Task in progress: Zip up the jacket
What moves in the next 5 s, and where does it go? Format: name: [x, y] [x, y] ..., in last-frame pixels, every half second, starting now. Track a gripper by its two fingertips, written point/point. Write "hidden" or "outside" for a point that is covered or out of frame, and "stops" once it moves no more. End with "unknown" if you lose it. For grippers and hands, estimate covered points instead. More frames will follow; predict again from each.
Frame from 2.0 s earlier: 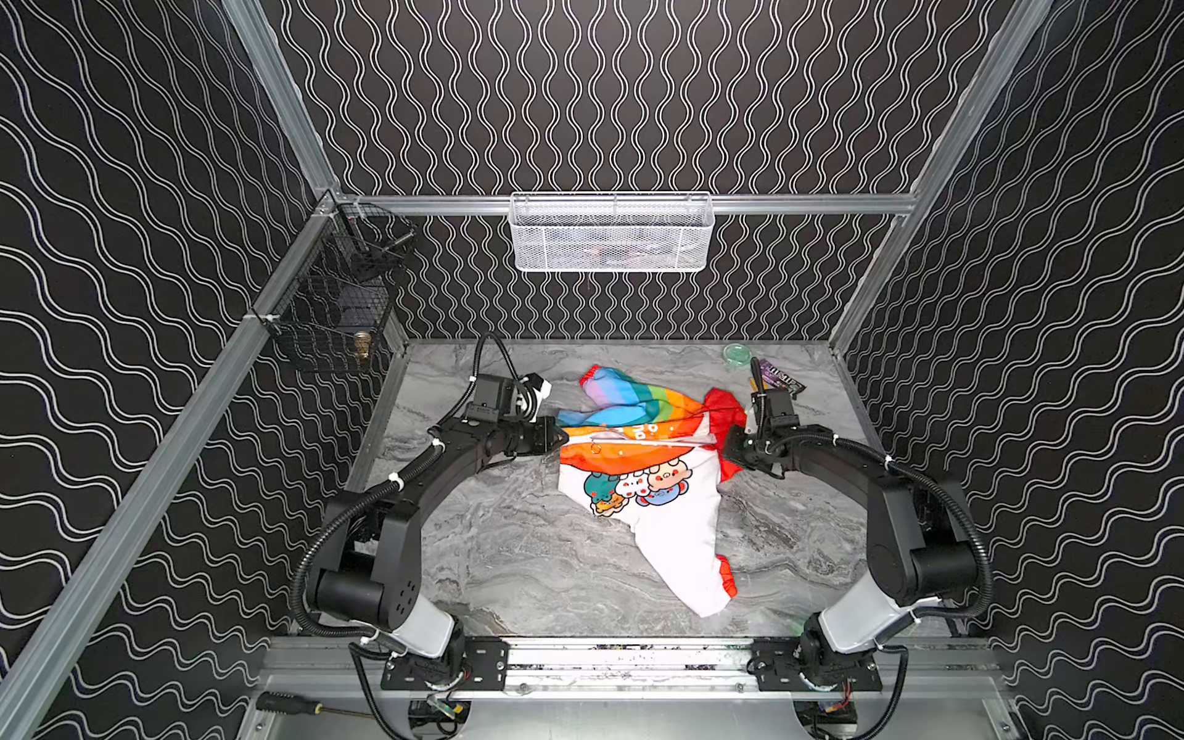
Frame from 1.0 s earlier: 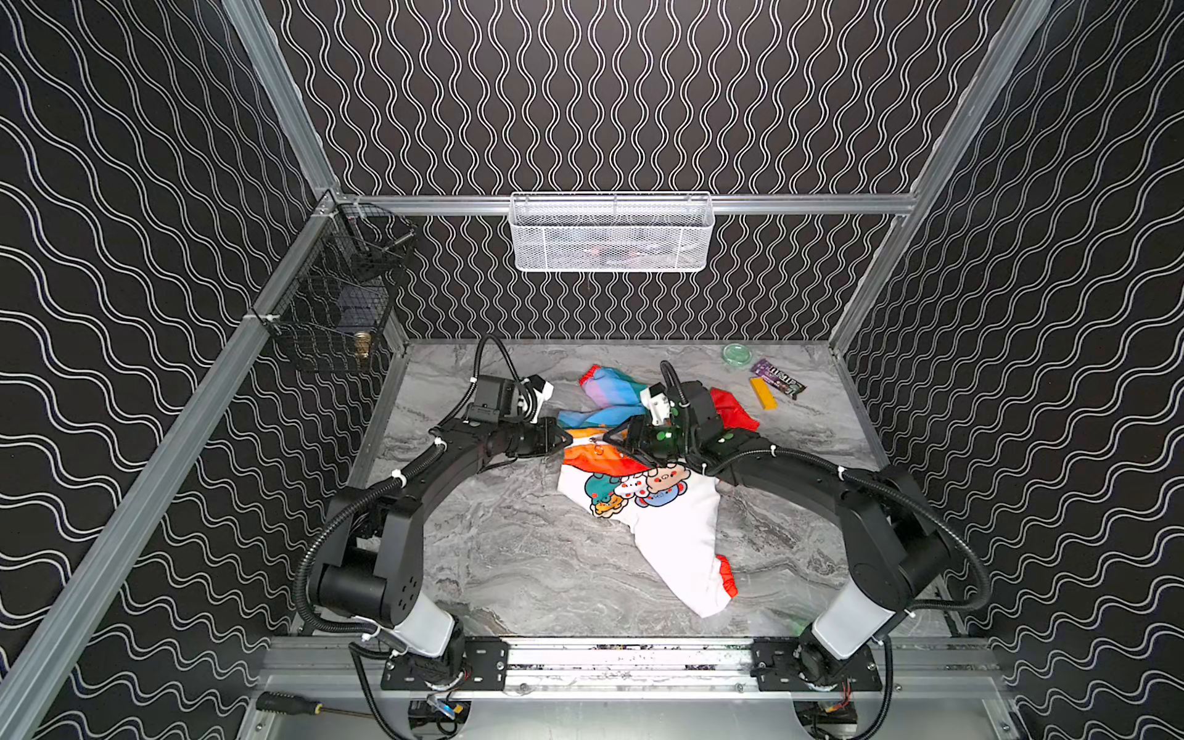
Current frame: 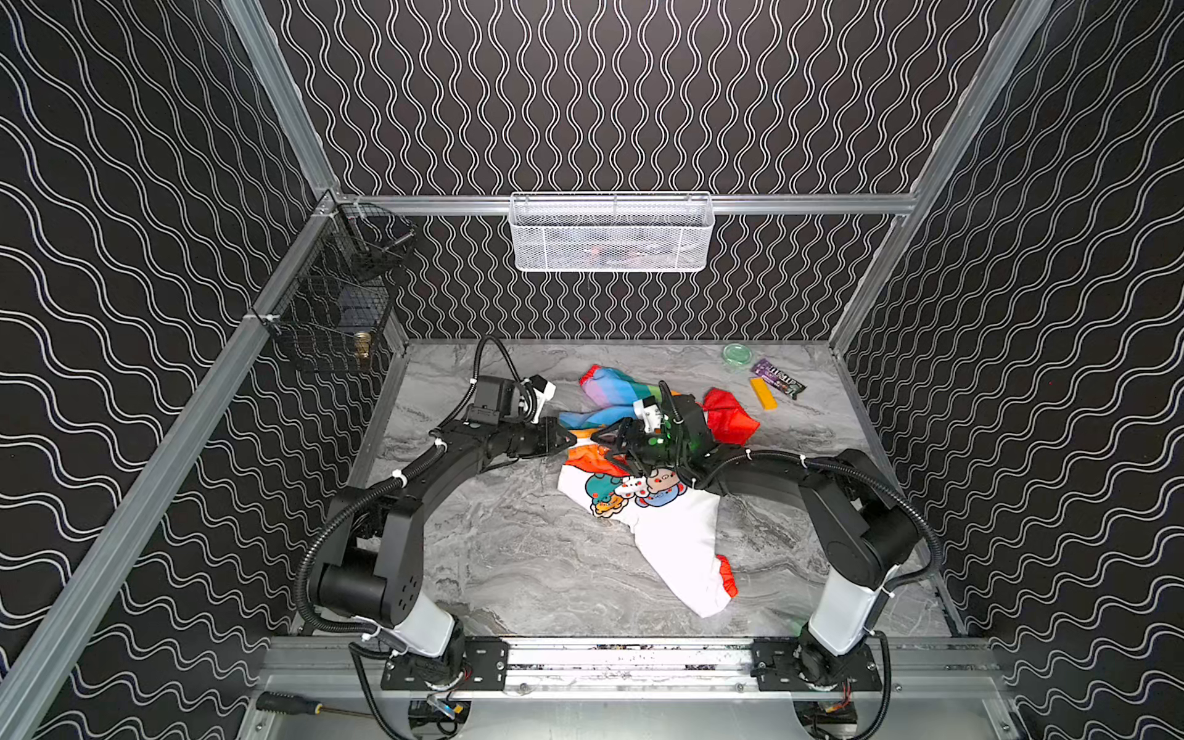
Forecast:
robot's right gripper: [592, 438]/[604, 454] [592, 443]/[602, 461] [594, 441]/[600, 458] [597, 443]/[600, 454] [599, 447]/[600, 451] [604, 445]/[604, 445] [607, 442]/[607, 442] [616, 445]/[616, 445] [622, 444]/[622, 445] [629, 442]/[629, 442] [633, 439]/[634, 439]

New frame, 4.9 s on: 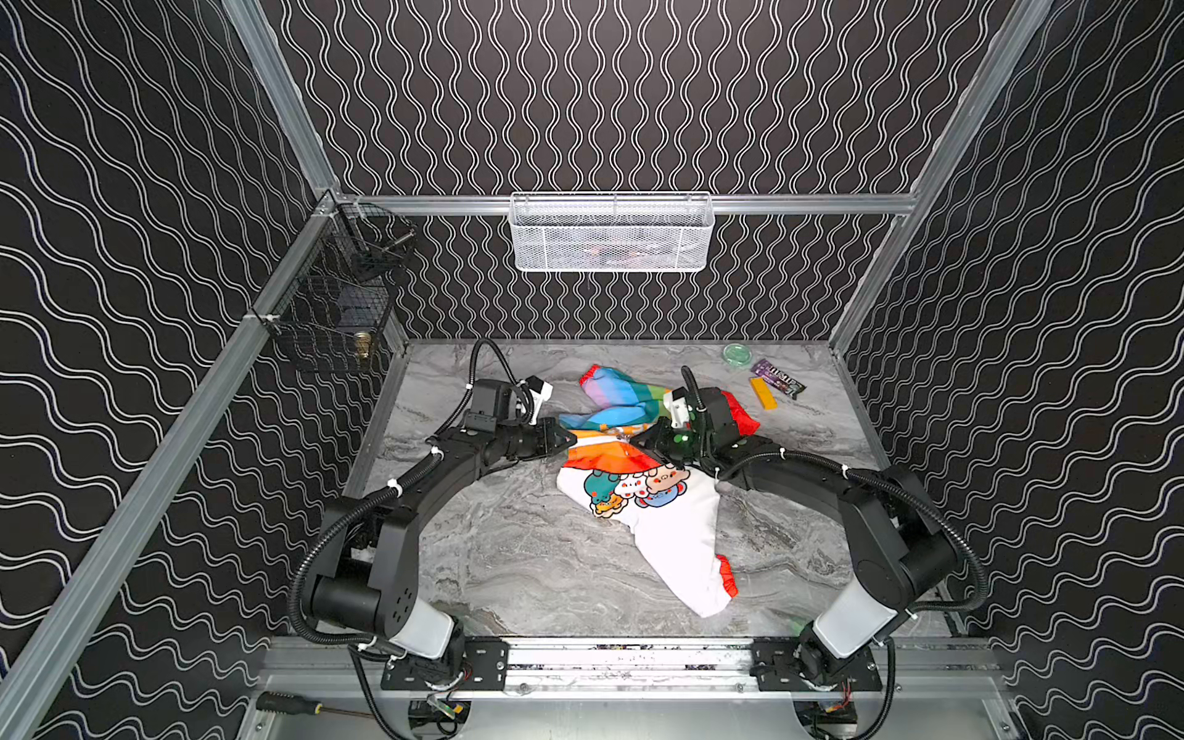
robot's right gripper: [632, 440]/[632, 440] [641, 437]/[641, 437] [651, 437]/[651, 437] [664, 435]/[664, 435] [672, 436]/[672, 437] [677, 437]/[678, 437] [686, 438]/[686, 438] [698, 439]/[698, 440] [704, 441]/[704, 441] [712, 442]/[712, 442] [721, 444]/[721, 444]

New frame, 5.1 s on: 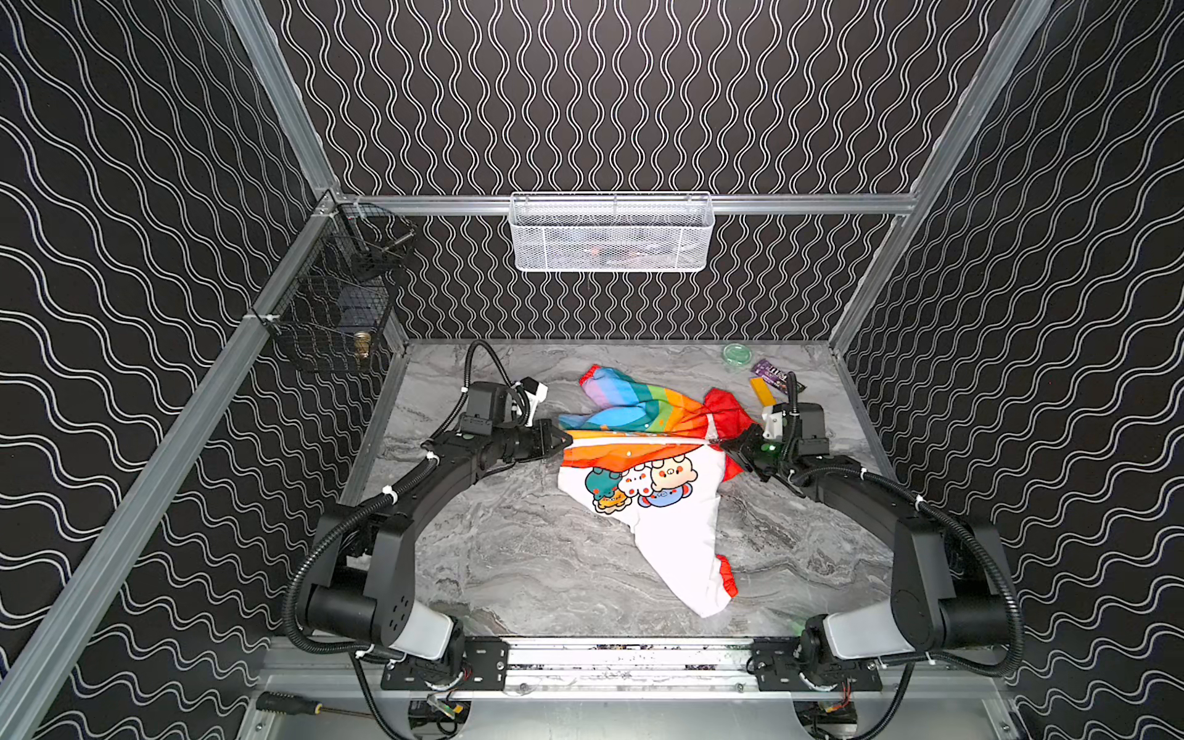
rainbow and white jacket: [662, 470] [662, 470] [660, 470] [663, 461] [662, 422] [653, 359] [640, 401] [635, 433] stops
robot's left gripper: [570, 440]/[570, 439] [569, 440]/[570, 440] [568, 438]/[569, 438] [564, 463]/[565, 463] [563, 327]/[564, 326] [555, 334]/[556, 333] [547, 418]/[548, 417] [543, 479]/[544, 478] [531, 480]/[546, 471] [488, 427]/[526, 414] [451, 382]/[499, 376]
robot's right gripper: [723, 444]/[723, 444] [730, 444]/[730, 444] [726, 439]/[726, 439] [724, 457]/[724, 457] [736, 324]/[736, 324] [734, 324]/[734, 324] [719, 429]/[719, 429] [712, 482]/[712, 482] [710, 478]/[717, 483] [732, 428]/[767, 447] [780, 382]/[820, 401]

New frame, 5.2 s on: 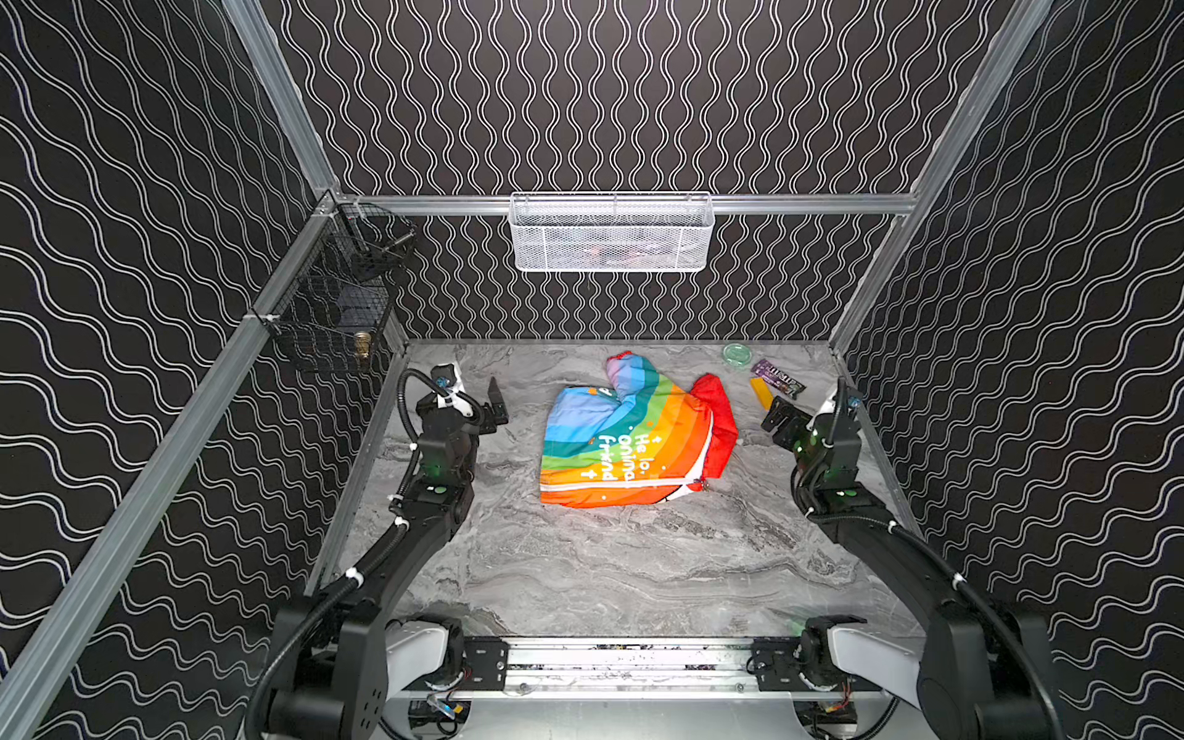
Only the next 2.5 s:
robot's left gripper: [444, 388]/[492, 381] [440, 445]/[485, 439] [452, 458]/[495, 457] [452, 445]/[496, 443] stops
robot's right gripper: [777, 400]/[819, 419] [790, 437]/[837, 454] [780, 450]/[827, 462] [778, 432]/[825, 441] stops

